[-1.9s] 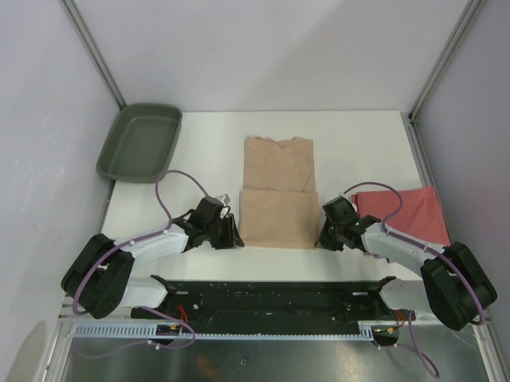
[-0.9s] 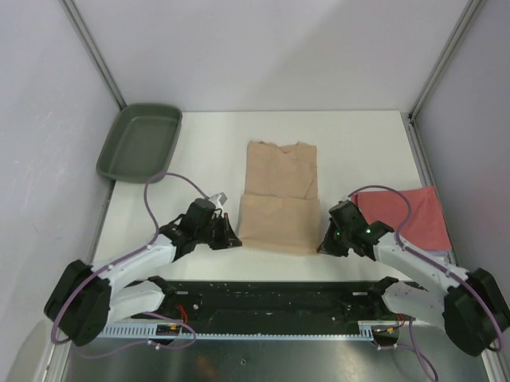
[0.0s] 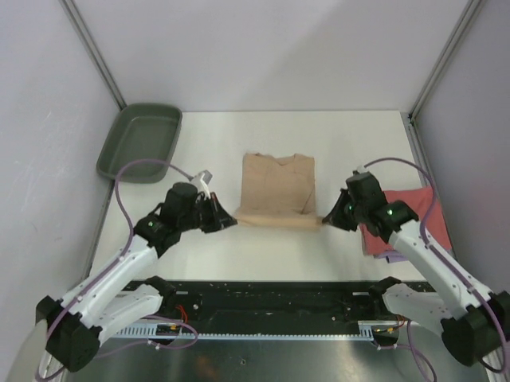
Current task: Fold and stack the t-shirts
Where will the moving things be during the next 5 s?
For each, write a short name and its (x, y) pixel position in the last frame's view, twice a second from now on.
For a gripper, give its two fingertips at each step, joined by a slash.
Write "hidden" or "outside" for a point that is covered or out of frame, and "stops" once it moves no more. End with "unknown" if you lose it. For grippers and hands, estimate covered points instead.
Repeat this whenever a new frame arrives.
tan t-shirt: (278, 192) (280, 183) (282, 170) (282, 164) (283, 164) (282, 184) (279, 218) (279, 220) (281, 215) (281, 211) (281, 211)
robot's left gripper: (235, 221)/(235, 221) (243, 165)/(243, 165) (254, 150)/(254, 150) (229, 141)/(239, 134) (265, 151)/(265, 151) (260, 200)/(260, 200) (248, 231)/(248, 231) (253, 198)/(253, 198) (250, 187)/(250, 187) stops
robot's right gripper: (325, 221)/(325, 221) (322, 166)/(322, 166) (313, 144)/(314, 144) (317, 138)/(327, 145) (303, 156)/(309, 159) (301, 185)/(307, 187) (304, 227)/(312, 228) (306, 205)/(309, 206) (310, 195)/(314, 196) (312, 189)/(316, 190) (314, 187)/(317, 188)

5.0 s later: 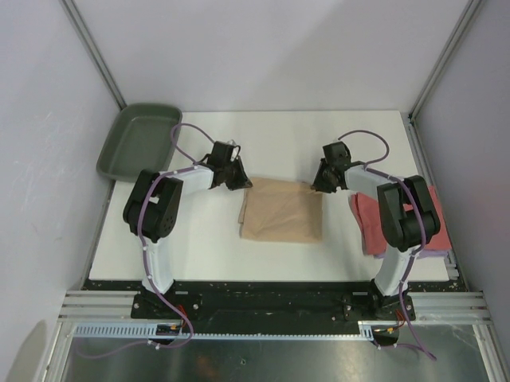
tan t-shirt: (281, 211) (284, 208) (284, 208) (280, 208) (243, 207) (222, 205) stops
red folded t-shirt: (402, 220) (402, 220) (402, 220) (402, 220) (402, 220) (402, 220) (402, 220) (402, 220) (402, 220) (384, 214) (354, 199)
purple folded t-shirt: (406, 228) (406, 228) (406, 228) (406, 228) (406, 228) (406, 228) (406, 228) (406, 228) (406, 228) (388, 222) (358, 207)
robot's left gripper: (251, 185)/(251, 185) (240, 194)/(251, 190) (235, 224)/(250, 219) (248, 223)/(248, 223) (198, 213)/(198, 213) (185, 223)/(188, 221) (177, 220)/(194, 207) stops
robot's right gripper: (314, 187)/(317, 189) (313, 184)/(316, 185) (314, 178)/(318, 180) (320, 175)/(324, 177) (344, 190)/(351, 193) (356, 199)/(364, 203) (348, 201)/(365, 205) (356, 204)/(372, 205) (368, 207)/(369, 207) (355, 202)/(355, 202) (316, 177)/(317, 177)

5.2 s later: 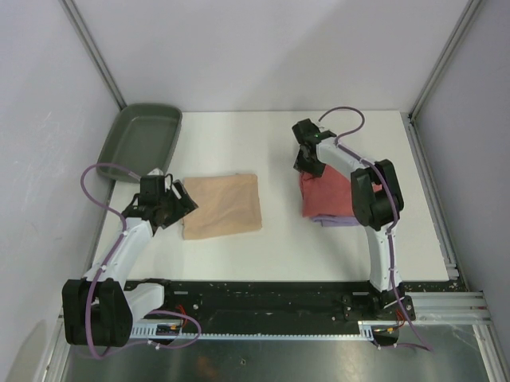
tan t-shirt: (222, 205) (222, 205) (222, 205) (222, 206) (220, 207) (220, 205) (224, 199) (250, 184) (296, 164) (335, 169) (348, 179)
robot's left gripper: (178, 218)/(195, 206) (171, 227)/(186, 213) (173, 239)/(188, 224) (179, 242)/(192, 229) (185, 236)/(190, 231) (190, 218)/(190, 218) (192, 210)/(192, 210) (214, 195)/(214, 195) (263, 173)/(263, 173) (306, 178)/(306, 178) (315, 190)/(315, 190)
robot's right gripper: (302, 172)/(314, 176) (265, 157)/(280, 160) (254, 176)/(267, 177) (245, 179)/(258, 180) (245, 182)/(254, 182) (250, 183)/(250, 183) (245, 170)/(245, 170) (266, 160)/(266, 160) (323, 138)/(323, 138) (370, 143)/(370, 143) (381, 149)/(381, 149)

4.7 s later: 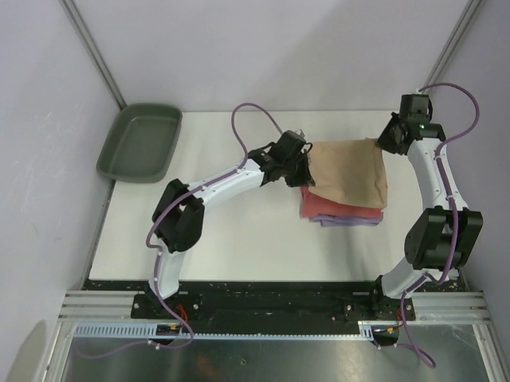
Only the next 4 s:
tan t-shirt: (348, 173) (347, 183) (346, 186) (344, 189) (348, 194) (375, 205) (396, 212) (398, 211) (398, 209)
red folded t-shirt: (341, 190) (341, 190) (341, 190) (341, 190) (344, 194) (368, 209) (386, 220) (388, 218) (389, 216)
purple folded t-shirt: (344, 198) (344, 198) (344, 198) (344, 198) (348, 202) (373, 216) (392, 227) (394, 226) (395, 223)
robot's left gripper: (314, 184)/(314, 184) (311, 203)/(315, 202) (297, 201)/(309, 199) (248, 205)/(260, 201) stops
robot's right gripper: (380, 146)/(380, 146) (375, 154)/(387, 161) (343, 151)/(359, 159) (295, 157)/(307, 166) (290, 162)/(302, 171) (323, 180)/(335, 191) (353, 198)/(364, 210) (355, 192)/(365, 205) (352, 187)/(362, 199)

